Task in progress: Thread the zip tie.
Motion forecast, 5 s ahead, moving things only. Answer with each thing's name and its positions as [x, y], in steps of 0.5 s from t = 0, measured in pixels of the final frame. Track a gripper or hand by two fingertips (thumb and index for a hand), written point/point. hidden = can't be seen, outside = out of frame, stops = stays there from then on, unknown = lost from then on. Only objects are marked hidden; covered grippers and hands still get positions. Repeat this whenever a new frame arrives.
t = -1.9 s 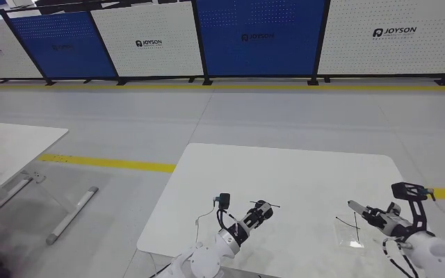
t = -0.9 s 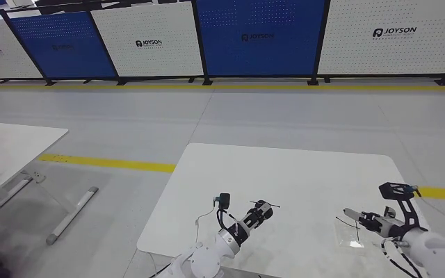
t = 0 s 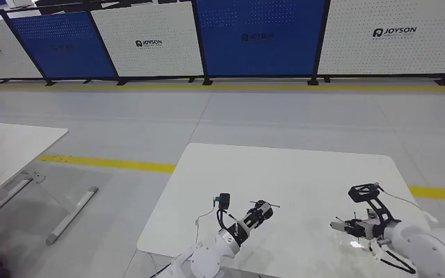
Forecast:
black zip tie: [357, 227] [357, 227] [357, 227] [357, 227] [358, 227] [358, 227] [358, 227] [358, 227] [363, 224] [368, 221] [369, 221]
robot's right gripper: [330, 226]/[369, 218] [336, 225]/[375, 223] [344, 226]/[366, 226] [344, 228]/[363, 229] [343, 228]/[361, 230] [348, 227]/[364, 229] [349, 227]/[361, 228] [351, 228]/[357, 228] [360, 226]/[361, 226] [367, 220]/[367, 220] [367, 220]/[367, 220]

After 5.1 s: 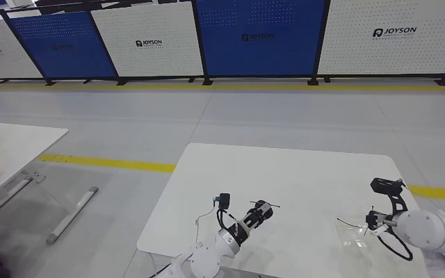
black zip tie: [265, 204] [265, 204] [265, 204] [265, 204] [268, 206] [274, 213] [275, 212] [272, 205] stops
black zip tie: [369, 221] [371, 213] [371, 212] [366, 206] [362, 201] [362, 201] [362, 200] [361, 198] [348, 201] [343, 202] [347, 202]
robot's left gripper: [270, 202]/[270, 202] [270, 202]/[270, 202] [270, 202]/[270, 202] [270, 202]/[270, 202] [270, 202]/[270, 202] [274, 205]/[274, 205] [283, 214]/[283, 214] [278, 202]/[278, 202] stops
robot's right gripper: [367, 220]/[367, 220] [369, 210]/[369, 210] [369, 210]/[369, 210] [359, 198]/[359, 198] [359, 198]/[360, 198] [359, 198]/[360, 198] [360, 197]/[360, 197] [358, 193]/[358, 194] [349, 195]/[349, 195] [340, 198]/[340, 198] [345, 198]/[345, 198]

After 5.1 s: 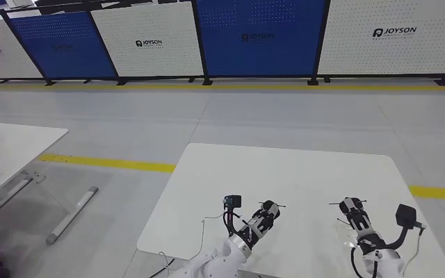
black zip tie: [272, 204] [272, 204] [272, 204] [272, 204] [272, 204] [272, 204] [272, 204] [275, 206] [281, 210] stops
black zip tie: [348, 202] [348, 202] [348, 202] [350, 202] [353, 202] [350, 203] [334, 208] [334, 208] [334, 208] [335, 208] [336, 214]
robot's left gripper: [278, 203]/[278, 203] [278, 203]/[278, 203] [278, 203]/[278, 203] [278, 203]/[278, 203] [278, 203]/[278, 203] [278, 203]/[278, 203] [278, 203]/[278, 203] [282, 206]/[282, 206] [289, 213]/[289, 213] stops
robot's right gripper: [345, 197]/[345, 198] [345, 197]/[345, 198] [345, 197]/[345, 198] [345, 197]/[345, 198] [352, 195]/[352, 195] [352, 196]/[352, 197] [332, 203]/[332, 203] [332, 203]/[332, 203] [332, 203]/[332, 203] [332, 203]/[332, 203] [334, 207]/[334, 207]

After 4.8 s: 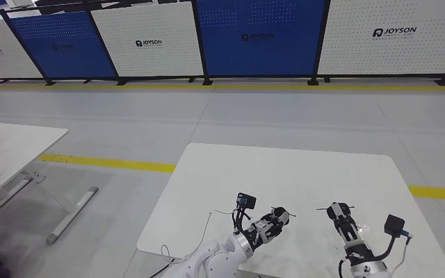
black zip tie: [335, 208] [337, 222] [328, 224] [324, 225] [320, 222] [320, 219] [317, 219] [315, 218] stops
robot's right gripper: [332, 203]/[333, 203] [334, 216]/[334, 216] [330, 217]/[330, 217] [321, 219]/[321, 219] [316, 216]/[316, 216] [319, 214]/[319, 214] [314, 213]/[314, 213] [314, 213]/[314, 213] stops

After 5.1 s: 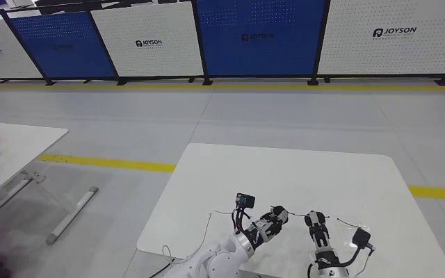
robot's left gripper: [288, 210]/[289, 210] [288, 210]/[289, 210] [288, 210]/[289, 210] [288, 210]/[289, 210] [288, 210]/[289, 210] [288, 210]/[289, 210] [288, 210]/[289, 210] [291, 212]/[291, 212] [290, 211]/[291, 211] [290, 210]/[290, 210] [288, 214]/[298, 216]

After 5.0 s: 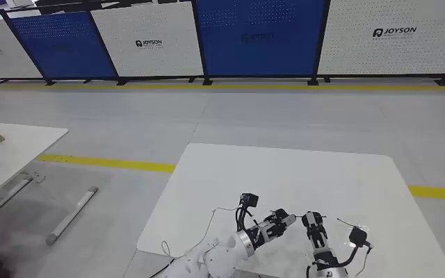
robot's left gripper: [288, 214]/[298, 216] [293, 213]/[294, 214] [297, 215]/[297, 215] [295, 214]/[297, 214] [287, 210]/[299, 213] [298, 215]/[298, 215] [292, 209]/[292, 209] [289, 206]/[289, 206] [289, 206]/[289, 206] [292, 209]/[292, 209] [294, 211]/[294, 211]
robot's right gripper: [307, 211]/[307, 211] [307, 211]/[307, 211] [306, 211]/[306, 211] [307, 211]/[307, 212] [308, 212]/[308, 212] [305, 212]/[305, 212] [305, 208]/[309, 214] [308, 211]/[315, 221] [310, 210]/[311, 211] stops

